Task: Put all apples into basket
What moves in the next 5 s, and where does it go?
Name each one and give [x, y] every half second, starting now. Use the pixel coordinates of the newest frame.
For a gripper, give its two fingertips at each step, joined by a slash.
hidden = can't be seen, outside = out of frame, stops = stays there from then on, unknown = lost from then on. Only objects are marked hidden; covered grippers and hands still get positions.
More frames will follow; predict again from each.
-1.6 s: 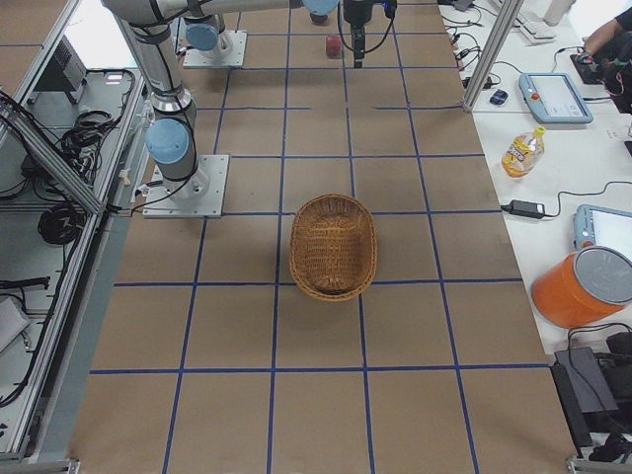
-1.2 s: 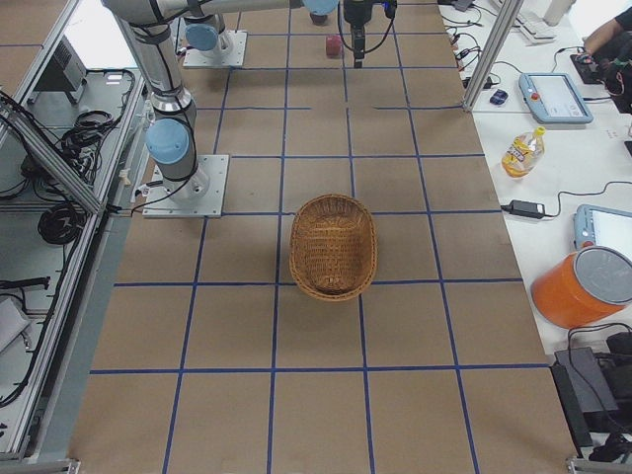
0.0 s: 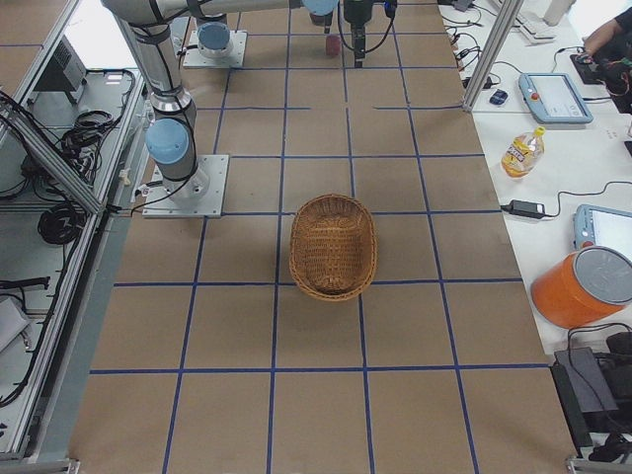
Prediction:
red apple: [333, 45] [333, 45] [333, 45] [334, 45] [336, 46] [340, 46] [345, 53] [349, 82] [351, 93] [352, 99] [352, 105]
robot's left gripper: [327, 21]/[327, 32] [328, 37]/[328, 47] [332, 37]/[333, 46] [334, 36]/[335, 46] [332, 39]/[333, 48] [336, 38]/[337, 46] [344, 51]/[349, 57] [347, 81]/[353, 88] [355, 87]/[360, 95] [365, 38]/[367, 48] outside/[346, 10]
robot's right gripper: [357, 47]/[359, 67] [357, 48]/[359, 67] [350, 51]/[351, 70] [348, 53]/[349, 72] [347, 53]/[348, 73] [347, 56]/[349, 75] [347, 56]/[349, 75] [347, 56]/[349, 76] [347, 57]/[350, 76] [348, 57]/[350, 76] [356, 63]/[359, 81]

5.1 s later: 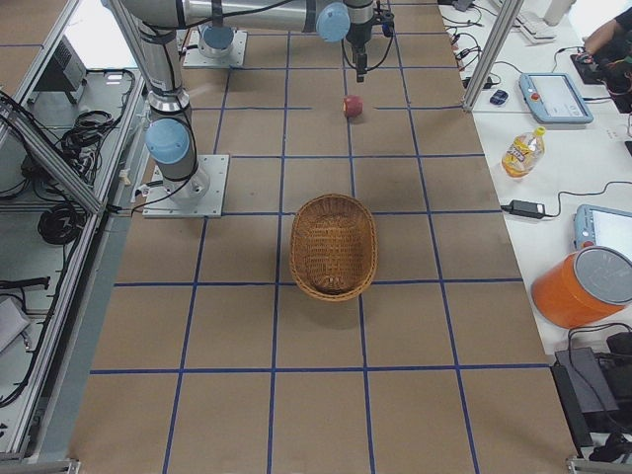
red apple: [353, 106] [353, 106] [353, 106] [352, 105] [351, 104] [351, 103] [356, 99] [359, 140] [362, 184] [364, 227] [357, 250]
dark purple apple: hidden hidden [318, 16] [319, 14] [324, 15] [336, 29] hidden hidden hidden [345, 97] [345, 97]
robot's left gripper: outside/[343, 7] outside/[326, 4] [323, 5]/[321, 15] [321, 10]/[319, 20] [328, 6]/[327, 15] [339, 26]/[340, 35] [337, 42]/[339, 51] [342, 64]/[347, 69] [345, 89]/[351, 95] [350, 86]/[357, 94] [357, 33]/[360, 42]
robot's right gripper: [357, 64]/[361, 82] [356, 83]/[361, 100] [353, 96]/[358, 112] [352, 101]/[356, 116] [348, 96]/[353, 112] [349, 97]/[353, 113] [354, 95]/[358, 110] [371, 105]/[374, 122] [372, 168]/[376, 188] [362, 238]/[369, 261] [352, 260]/[359, 287]

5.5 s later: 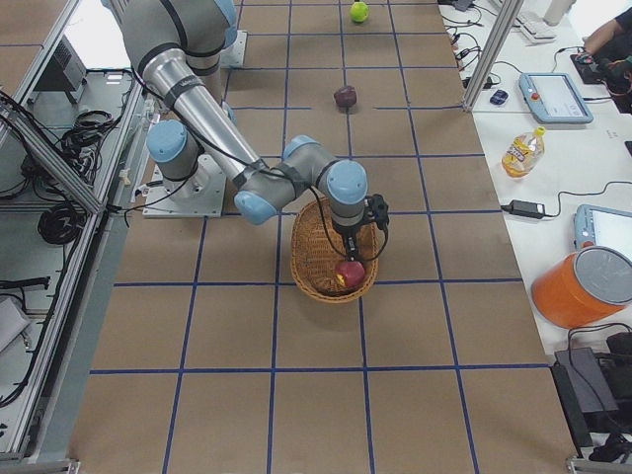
dark purple apple: [345, 97] [345, 97] [345, 97] [345, 97] [345, 97] [348, 122] [351, 148] [354, 175] [347, 211] [341, 246] [341, 249]
green apple: [358, 12] [358, 12] [359, 10] [360, 7] [360, 4] hidden hidden hidden hidden [356, 92] [356, 94]
robot's left gripper: outside/[358, 0] outside outside/[360, 7] [362, 9]/[357, 18] outside/[358, 6] [353, 22]/[354, 28] [351, 58]/[357, 66] [356, 82]/[362, 93] [352, 89]/[357, 101] [361, 39]/[365, 50] outside
robot's right gripper: [345, 229]/[352, 258] [359, 150]/[362, 175] [357, 92]/[356, 114] [352, 83]/[351, 103] [346, 88]/[347, 107] [350, 91]/[351, 108] [363, 102]/[364, 119] [356, 170]/[359, 188] [344, 225]/[347, 247] [343, 239]/[347, 262] [345, 212]/[349, 238]

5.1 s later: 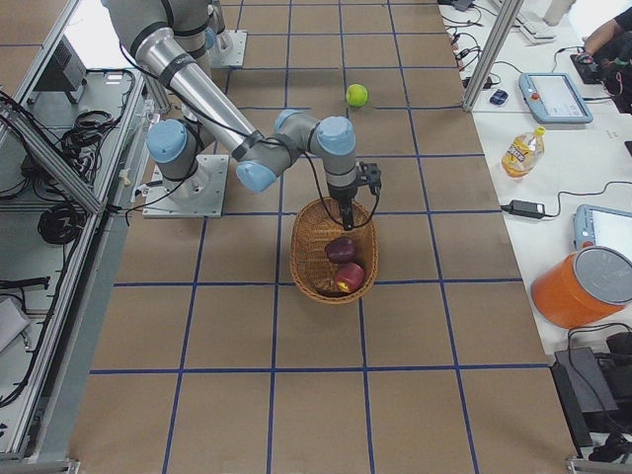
green apple: [357, 95] hidden hidden hidden [357, 95] [359, 92] [361, 90] [361, 111] [358, 146] [341, 203] [333, 221]
robot's right gripper: [346, 205]/[349, 230] [348, 137]/[349, 160] [361, 84]/[359, 105] [363, 69]/[363, 89] [355, 78]/[357, 96] [352, 89]/[355, 105] [354, 89]/[358, 104] [363, 95]/[364, 111] [348, 170]/[349, 187] [334, 211]/[336, 231] [337, 198]/[340, 221]

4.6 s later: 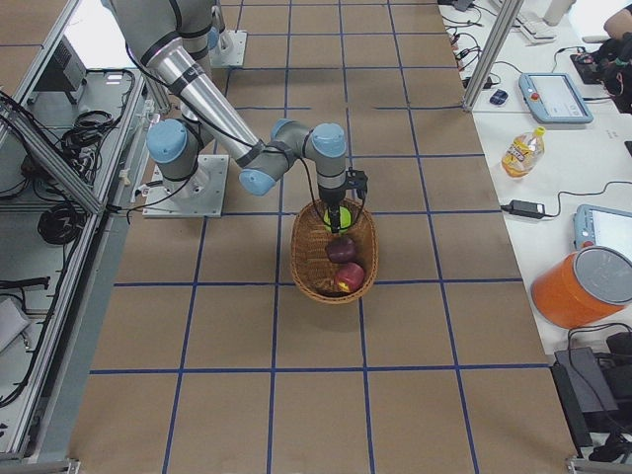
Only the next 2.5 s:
robot's right gripper: [334, 211]/[336, 233] [338, 188]/[341, 213] [329, 145]/[330, 172] [336, 95]/[334, 119] [343, 57]/[339, 77] [344, 55]/[341, 75]

